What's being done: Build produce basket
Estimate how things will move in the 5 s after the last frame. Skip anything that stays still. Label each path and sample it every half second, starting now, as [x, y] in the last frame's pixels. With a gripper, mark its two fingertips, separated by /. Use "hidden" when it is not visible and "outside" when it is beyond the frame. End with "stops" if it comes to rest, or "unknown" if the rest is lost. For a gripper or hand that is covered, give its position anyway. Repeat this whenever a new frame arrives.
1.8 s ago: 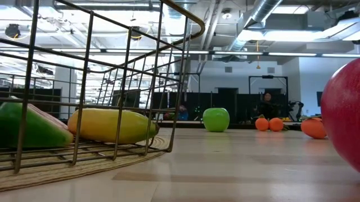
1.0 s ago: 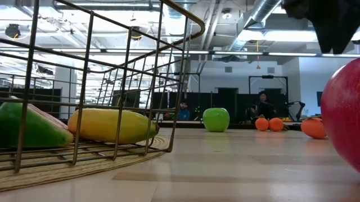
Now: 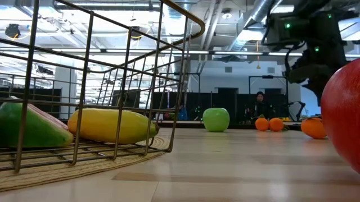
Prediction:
orange pair with long leaves: [317, 127] [303, 117] [289, 107] hidden hidden hidden [189, 1] [190, 7] [178, 3] stops
robot's right gripper: [337, 117]/[348, 114] [339, 123]/[345, 121] [308, 104]/[308, 104] outside outside [227, 4]/[227, 4] outside [215, 10]/[215, 10] outside outside outside

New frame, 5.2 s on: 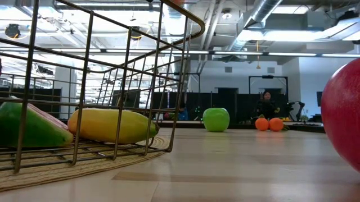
orange pair with long leaves: [177, 0] hidden hidden [105, 3] [70, 75] [75, 99] [80, 116] [80, 123] stops
robot's left gripper: outside outside outside outside [97, 46]/[97, 46] [107, 64]/[107, 64] [115, 72]/[115, 63] outside [166, 32]/[167, 30] [154, 30]/[155, 28] [153, 34]/[154, 32]
robot's right gripper: outside outside outside outside/[257, 2] outside/[254, 4] outside/[255, 4] outside/[257, 4] outside/[255, 6] outside/[296, 6] [268, 46]/[275, 51] [235, 96]/[235, 96]

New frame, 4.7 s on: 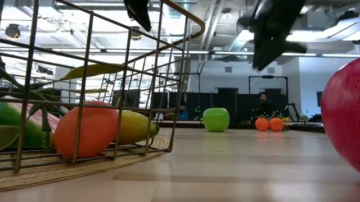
robot's left gripper: [148, 31]/[149, 29] [156, 36]/[158, 33] [180, 48]/[182, 44] [203, 74]/[204, 70] [205, 82]/[208, 79] [206, 90]/[210, 88] [211, 93]/[214, 91] [214, 100]/[217, 98] [211, 101]/[214, 100] [213, 106]/[216, 104] [213, 106]/[216, 104]
robot's right gripper: [256, 72]/[261, 74] [236, 107]/[236, 107] [236, 98]/[236, 98] [245, 44]/[245, 44] [249, 39]/[249, 39] stops

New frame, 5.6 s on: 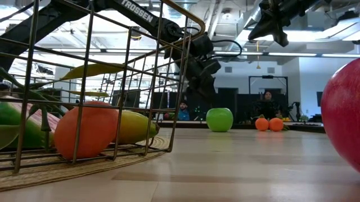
robot's left gripper: [217, 104]/[217, 104] [218, 103]/[218, 103] [216, 104]/[221, 101] [217, 108]/[218, 107] [221, 104]/[221, 104] [218, 99]/[219, 98] [212, 104]/[217, 103] [216, 110]/[220, 109] [218, 110]/[222, 108] [214, 95]/[218, 94] [209, 103]/[213, 103]
robot's right gripper: [249, 37]/[249, 37] [249, 37]/[249, 37] [248, 36]/[248, 36] [246, 13]/[246, 13] [248, 15]/[248, 15] [248, 15]/[248, 15] [248, 13]/[248, 13] stops

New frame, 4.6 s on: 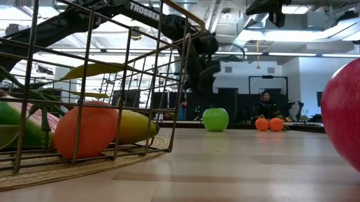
green apple: [215, 120] [215, 120] [215, 120] [216, 120] [209, 110] [192, 87] [174, 64] [131, 62] [81, 65] [42, 71] [45, 92]
robot's left gripper: [208, 102]/[212, 101] [211, 103]/[215, 102] [213, 106]/[217, 105] [214, 106]/[217, 105] [217, 110]/[217, 110] [220, 91]/[220, 91] [186, 54]/[186, 54] [151, 14]/[151, 14] [112, 32]/[112, 32] [64, 65]/[64, 65] [68, 84]/[68, 83]
robot's right gripper: [248, 12]/[248, 13] [248, 12]/[248, 12] [248, 12]/[248, 12] [248, 12]/[248, 13] [248, 12]/[248, 13] [248, 12]/[248, 13] [249, 12]/[249, 12] [250, 14]/[250, 14] [254, 20]/[254, 20] [260, 24]/[260, 24] [259, 29]/[259, 30]

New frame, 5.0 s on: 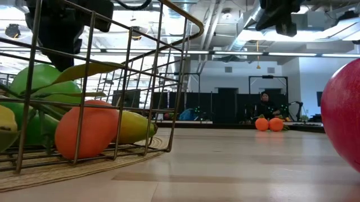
green apple: [46, 94] [48, 101] stops
robot's left gripper: [70, 83]/[69, 82] [115, 57]/[117, 51] [156, 36]/[162, 34] [148, 49]/[153, 49] [140, 61]/[143, 61] stops
robot's right gripper: [258, 30]/[259, 31] [263, 38]/[264, 40] [275, 69]/[278, 71] [270, 107]/[280, 107] [256, 104]/[267, 104] [260, 105]/[271, 104] [273, 116]/[285, 114] [271, 117]/[282, 116] [271, 116]/[276, 116] [271, 116]/[272, 116] [257, 109]/[260, 109]

